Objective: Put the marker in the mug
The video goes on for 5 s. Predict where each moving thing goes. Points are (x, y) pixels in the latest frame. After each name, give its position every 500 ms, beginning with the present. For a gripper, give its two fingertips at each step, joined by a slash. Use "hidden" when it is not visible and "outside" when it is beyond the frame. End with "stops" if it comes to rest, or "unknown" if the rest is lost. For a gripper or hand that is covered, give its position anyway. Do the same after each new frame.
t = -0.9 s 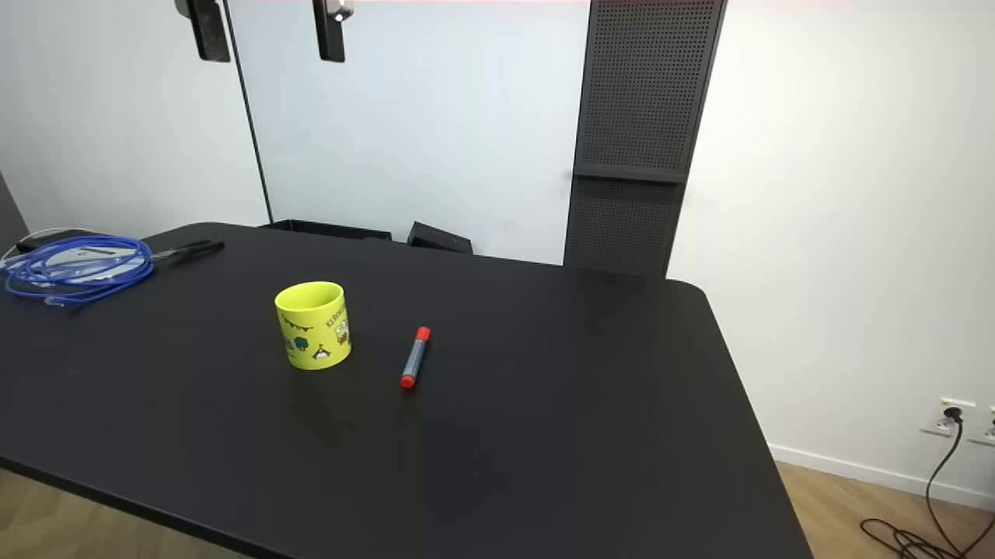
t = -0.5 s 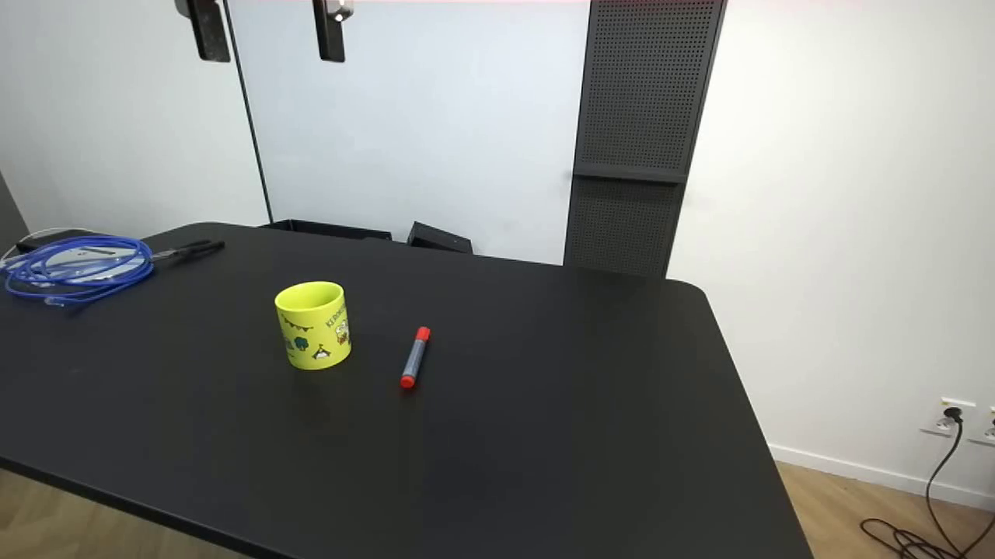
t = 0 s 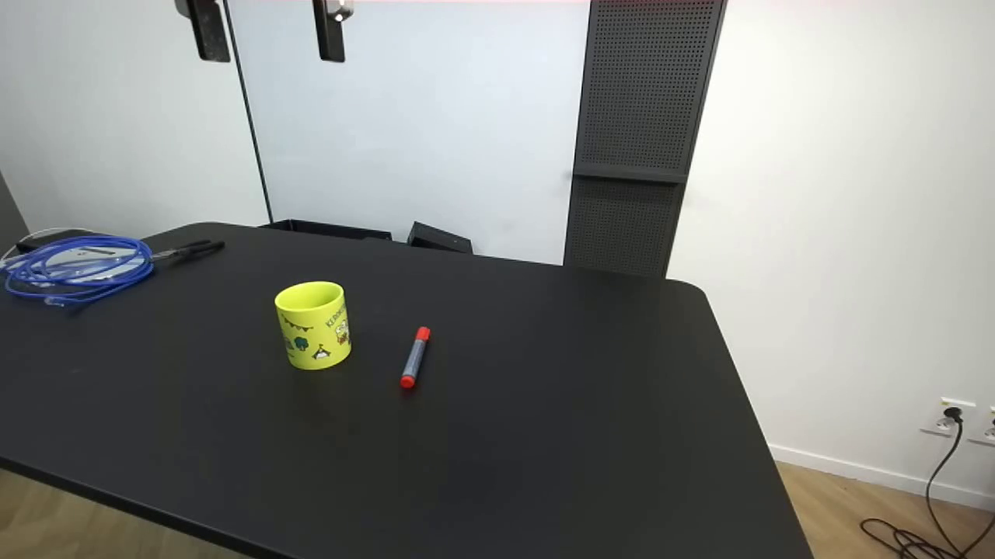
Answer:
gripper: (333, 59)/(225, 59) (370, 70)/(271, 74) (463, 109)/(382, 119) (457, 152)/(387, 159) (454, 166)/(384, 172) (445, 230)/(380, 233) (436, 275)/(373, 275) (443, 300)/(380, 301) (449, 321)/(386, 322) (450, 343)/(386, 346) (443, 361)/(391, 364)

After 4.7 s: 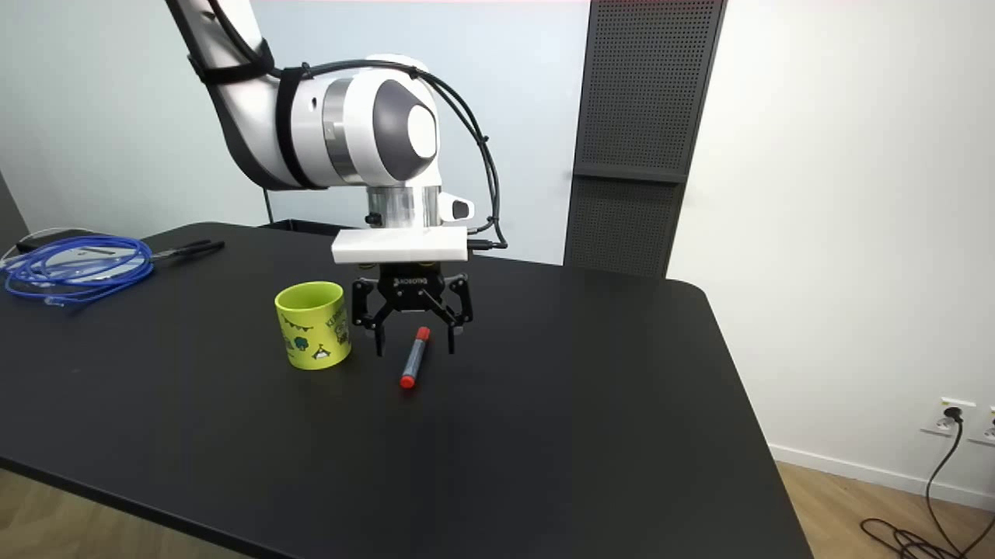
gray marker with red cap: (415, 357) (416, 358) (417, 359) (415, 334) (393, 256) (344, 226) (321, 228) (319, 237) (317, 250) (315, 265) (318, 277)
gripper: (449, 352)/(385, 354) (436, 367)/(399, 369) (426, 376)/(411, 377) (425, 353)/(410, 354) (405, 266)/(389, 269) (350, 228)/(330, 231) (336, 228)/(315, 231) (331, 234)/(309, 236) (325, 236)/(304, 238) (325, 258)/(305, 260) (331, 270)/(313, 272)

